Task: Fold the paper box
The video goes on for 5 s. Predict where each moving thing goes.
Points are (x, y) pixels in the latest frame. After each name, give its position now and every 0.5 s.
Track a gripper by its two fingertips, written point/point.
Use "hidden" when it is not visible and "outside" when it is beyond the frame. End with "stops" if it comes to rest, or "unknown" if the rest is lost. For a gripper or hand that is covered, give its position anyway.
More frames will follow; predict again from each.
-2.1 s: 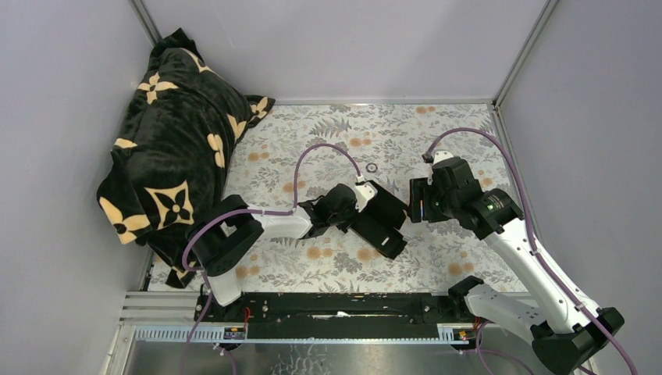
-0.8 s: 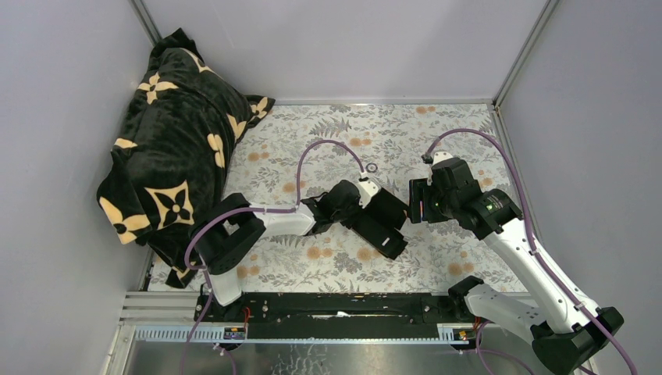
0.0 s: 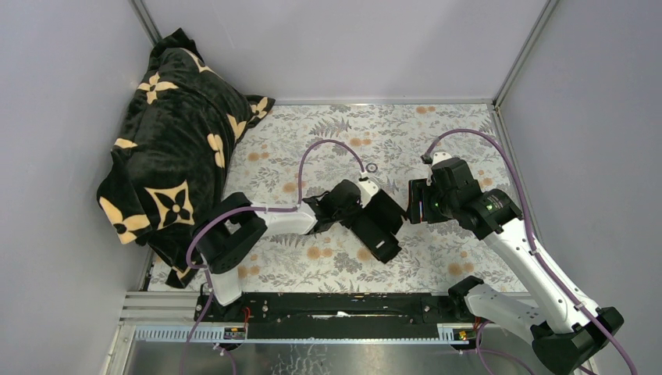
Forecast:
black paper box: (376, 223) (378, 223) (380, 220) (377, 216) (373, 211) (372, 209) (374, 209) (376, 209) (377, 208) (379, 206) (380, 203)
robot's left gripper: (353, 211)/(353, 211) (352, 210)/(352, 211) (352, 208)/(352, 209) (349, 205)/(349, 206) (347, 204)/(349, 206) (339, 202)/(345, 206) (342, 204)/(348, 207) (344, 205)/(348, 207) (345, 207)/(349, 208) stops
robot's right gripper: (407, 213)/(427, 211) (409, 213)/(429, 210) (413, 212)/(434, 209) (415, 212)/(436, 209) (415, 213)/(438, 210) (407, 211)/(431, 209) (390, 221)/(394, 221) (392, 244)/(393, 244) (386, 247)/(389, 247) (386, 243)/(389, 243) (387, 240)/(390, 240)

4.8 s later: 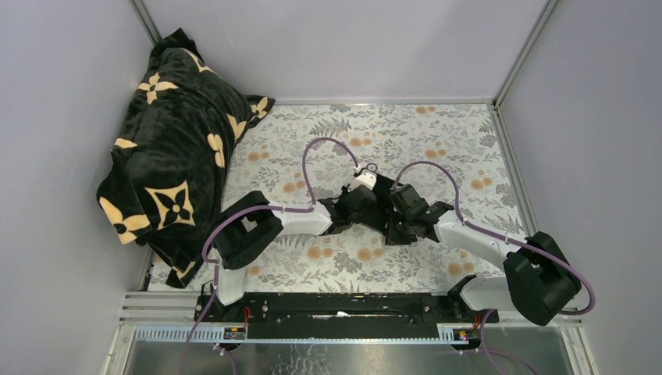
robot's right gripper: (386, 242)/(389, 242) (391, 236)/(393, 236) (392, 230)/(394, 230) (387, 224)/(389, 224) (384, 222)/(387, 222) (381, 220)/(385, 220) (392, 206)/(398, 206) (408, 208)/(413, 208) (409, 208)/(413, 209) (405, 209)/(408, 210) (399, 213)/(402, 213)

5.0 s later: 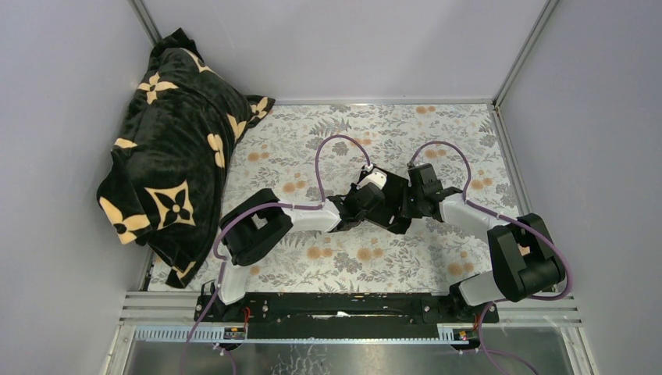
robot's right gripper: (400, 213)/(403, 213) (394, 213)/(397, 213) (396, 210)/(401, 211) (414, 211)/(417, 212) (413, 228)/(414, 229) (407, 222)/(408, 223) (406, 218)/(408, 219) (404, 214)/(406, 215) stops

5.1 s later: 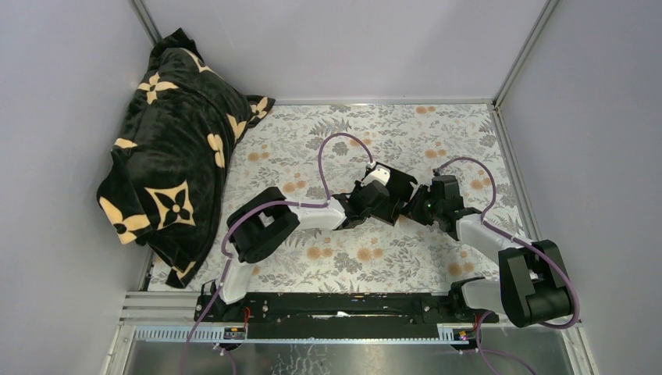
robot's left gripper: (359, 200)/(360, 201) (360, 200)/(361, 200) (360, 200)/(361, 200) (360, 200)/(361, 200) (360, 200)/(361, 200) (360, 200)/(361, 200) (360, 200)/(361, 200) (361, 200)/(362, 200) (360, 206)/(366, 209) (361, 214)/(368, 218) (361, 216)/(368, 219)

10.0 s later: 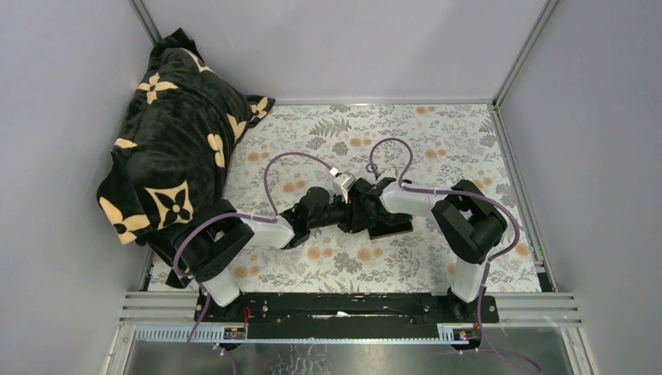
robot's right gripper: (408, 218)/(411, 218) (403, 224)/(408, 223) (392, 226)/(401, 224) (396, 227)/(402, 226) (396, 226)/(400, 225) (394, 226)/(401, 225) (394, 225)/(401, 225) (397, 223)/(401, 223) (400, 221)/(401, 221) (406, 217)/(407, 217) (407, 215)/(408, 215)

